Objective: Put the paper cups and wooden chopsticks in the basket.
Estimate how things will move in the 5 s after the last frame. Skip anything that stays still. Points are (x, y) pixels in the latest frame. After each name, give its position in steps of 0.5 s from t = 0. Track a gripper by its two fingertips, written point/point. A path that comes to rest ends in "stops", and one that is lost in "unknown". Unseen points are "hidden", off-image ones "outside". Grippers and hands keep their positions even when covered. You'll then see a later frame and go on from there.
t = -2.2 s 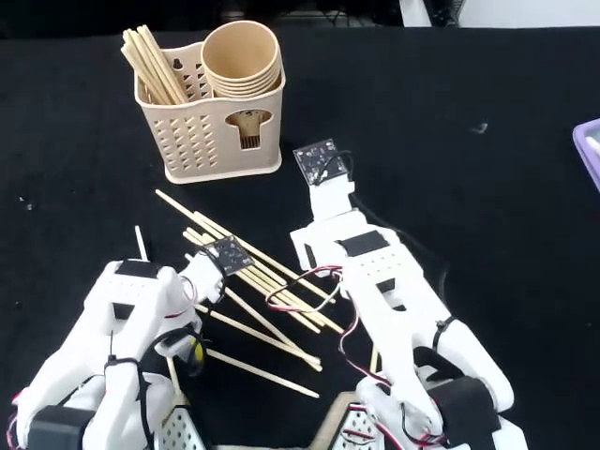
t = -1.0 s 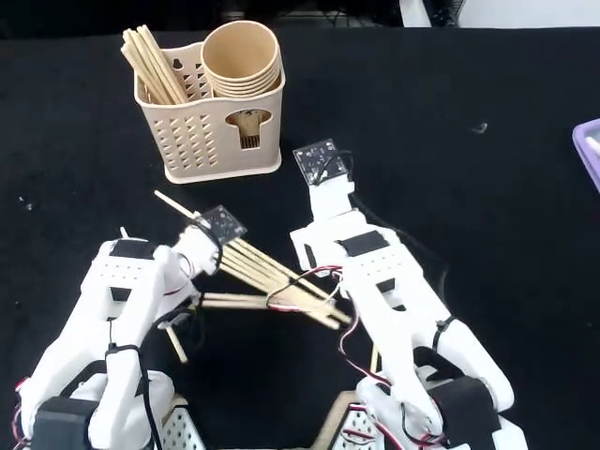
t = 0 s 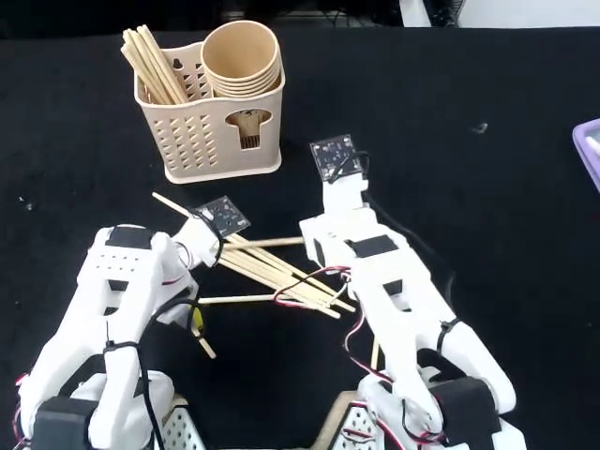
wooden chopstick: (166, 291) (167, 292) (172, 289) (172, 289) (172, 288) (177, 283) (180, 280) (173, 284) stops
wooden chopstick: (243, 245) (243, 217) stops
left gripper: (169, 307)/(199, 334) (169, 314)/(194, 338) (165, 302)/(192, 323) (152, 301)/(178, 319) (163, 310)/(191, 328) (171, 306)/(200, 321) (176, 303)/(207, 311) (163, 299)/(203, 291) (157, 306)/(199, 278) (159, 318)/(195, 275) (159, 315)/(193, 271)

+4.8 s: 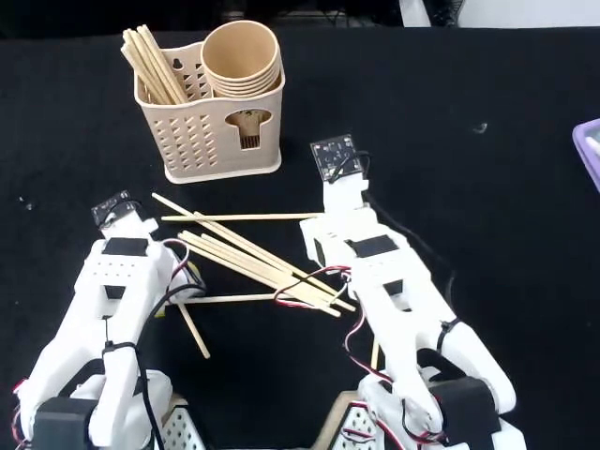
wooden chopstick: (170, 286) (170, 286) (170, 286) (170, 286) (166, 287) (155, 291) (115, 260) (59, 212) (38, 157) (64, 67) (117, 5)
wooden chopstick: (226, 299) (226, 299) (226, 299) (226, 299) (229, 307) (209, 338) (169, 320) (109, 257) (68, 187) (92, 97) (129, 14)
left gripper: (159, 315)/(194, 271) (158, 315)/(191, 271) (157, 314)/(188, 270) (152, 316)/(183, 269) (149, 315)/(172, 280) (148, 310)/(161, 292) (116, 271)/(127, 260) (56, 213)/(66, 203) (28, 147)/(38, 139) (64, 67)/(78, 61) (114, 0)/(127, 0)

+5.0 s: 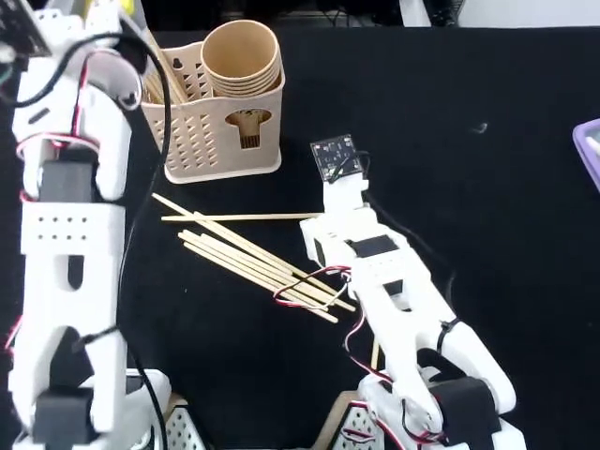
wooden chopstick: (117, 5) (142, 39) (166, 75) (169, 82) stops
wooden chopstick: (129, 14) (148, 43) (170, 75) (172, 82) stops
wooden chopstick: (261, 282) (261, 282) (261, 282) (261, 282) (261, 282) (261, 282) (242, 290) (235, 283) (239, 298) (241, 304) (241, 304)
wooden chopstick: (253, 272) (253, 272) (253, 272) (253, 272) (253, 272) (253, 272) (255, 281) (250, 284) (256, 294) (249, 295) (242, 293)
wooden chopstick: (257, 268) (257, 268) (257, 268) (257, 268) (257, 268) (257, 268) (262, 273) (266, 278) (265, 279) (259, 286) (256, 291)
left gripper: (114, 0)/(127, 0) (122, 0)/(134, 0) (129, 8)/(145, 5) (108, 19)/(139, 18) (64, 183)/(82, 171) (82, 220)/(97, 207) stops
right gripper: (336, 257)/(351, 253) (336, 257)/(351, 253) (336, 257)/(351, 253) (336, 257)/(351, 253) (281, 284)/(296, 269) (267, 300)/(286, 276) (264, 299)/(284, 274) (264, 296)/(284, 272) (264, 306)/(285, 277) (263, 309)/(284, 280) (262, 309)/(282, 282)

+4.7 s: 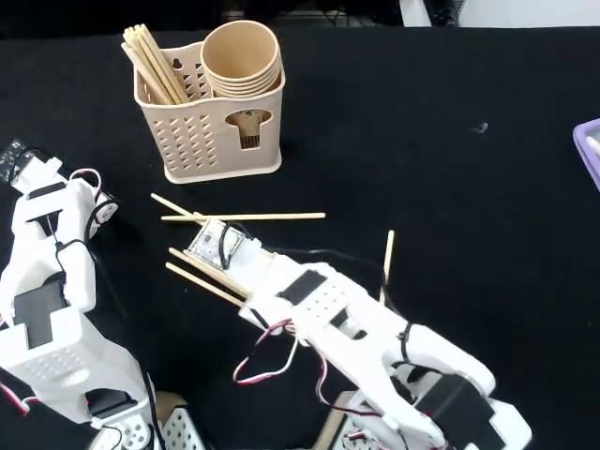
wooden chopstick: (241, 304) (241, 304) (241, 304) (241, 302) (242, 298) (230, 292) (239, 294) (247, 296) (256, 278) (241, 228) (183, 133)
wooden chopstick: (242, 292) (242, 293) (243, 293) (243, 294) (244, 295) (248, 302) (251, 303) (251, 301) (251, 279) (234, 229) (183, 133)
wooden chopstick: (256, 291) (255, 292) (255, 293) (254, 293) (251, 292) (249, 294) (249, 294) (249, 294) (252, 276) (246, 243) (244, 229)
right gripper: (262, 308)/(283, 281) (261, 309)/(281, 282) (260, 310)/(279, 283) (254, 310)/(273, 283) (247, 308)/(265, 284) (247, 307)/(261, 289) (251, 306)/(262, 292) (254, 304)/(263, 293) (255, 284)/(264, 274) (235, 234)/(244, 225) (181, 140)/(191, 132)

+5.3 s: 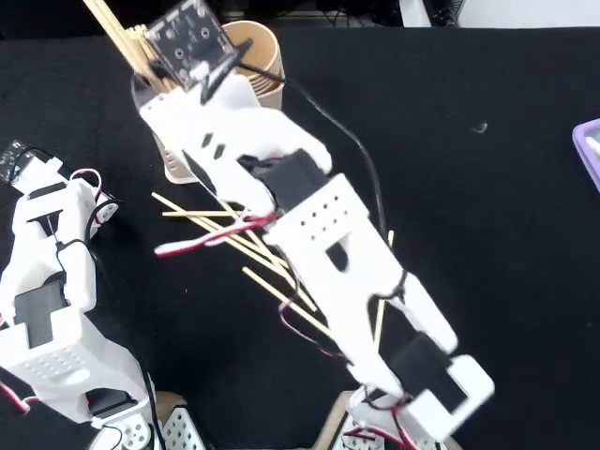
wooden chopstick: (147, 67) (145, 33) (162, 56) (172, 82) stops
wooden chopstick: (152, 66) (151, 31) (168, 54) (181, 77) stops
wooden chopstick: (308, 317) (308, 317) (308, 317) (308, 317) (308, 317) (308, 317) (308, 317) (308, 317) (308, 317) (302, 312) (287, 298)
right gripper: (145, 75)/(157, 67) (117, 0)/(131, 0) (130, 4)/(144, 0) (119, 9)/(155, 0) (136, 0)/(173, 0) (189, 101)/(219, 83) (228, 174)/(256, 153) (252, 251)/(280, 225) (262, 275)/(288, 244) (267, 289)/(291, 257) (266, 290)/(286, 263)

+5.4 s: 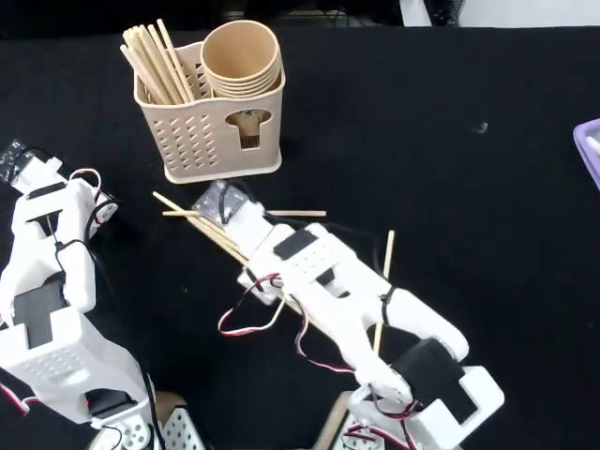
wooden chopstick: (259, 260) (260, 268) (256, 262) (244, 239) (219, 128) (186, 47) (184, 52) (185, 63) (188, 77) stops
wooden chopstick: (275, 288) (262, 279) (258, 276) (248, 242) (223, 127) (190, 44) (190, 49) (189, 52) hidden hidden (203, 73)
right gripper: (265, 291)/(282, 267) (265, 284)/(275, 273) (263, 279)/(273, 268) (257, 256)/(266, 247) (211, 96)/(224, 92) (164, 0)/(180, 0) (152, 0)/(168, 0) (149, 4)/(173, 0) (167, 45)/(200, 34) (196, 135)/(225, 119) (226, 226)/(251, 204)

